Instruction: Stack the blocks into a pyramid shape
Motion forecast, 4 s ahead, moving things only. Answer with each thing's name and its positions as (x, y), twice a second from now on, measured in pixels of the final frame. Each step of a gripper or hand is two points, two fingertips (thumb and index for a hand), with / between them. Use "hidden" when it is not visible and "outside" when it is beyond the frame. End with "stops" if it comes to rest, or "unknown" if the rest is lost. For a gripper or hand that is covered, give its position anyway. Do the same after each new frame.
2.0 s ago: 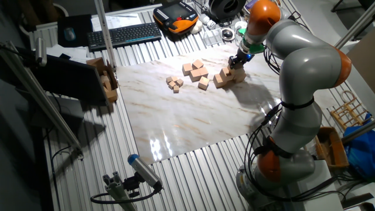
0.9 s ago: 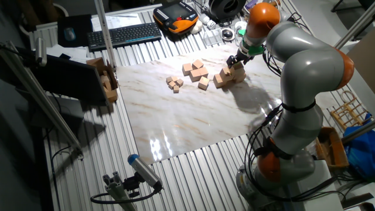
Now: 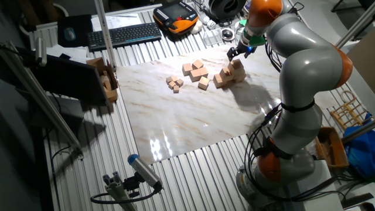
human hand: outside outside outside outside outside (125, 14)/(130, 15) (130, 19)/(136, 22) (134, 27)/(141, 30) (136, 28)/(142, 31)
gripper: (230, 60)/(244, 57) (231, 59)/(240, 57) (230, 59)/(234, 58) stops

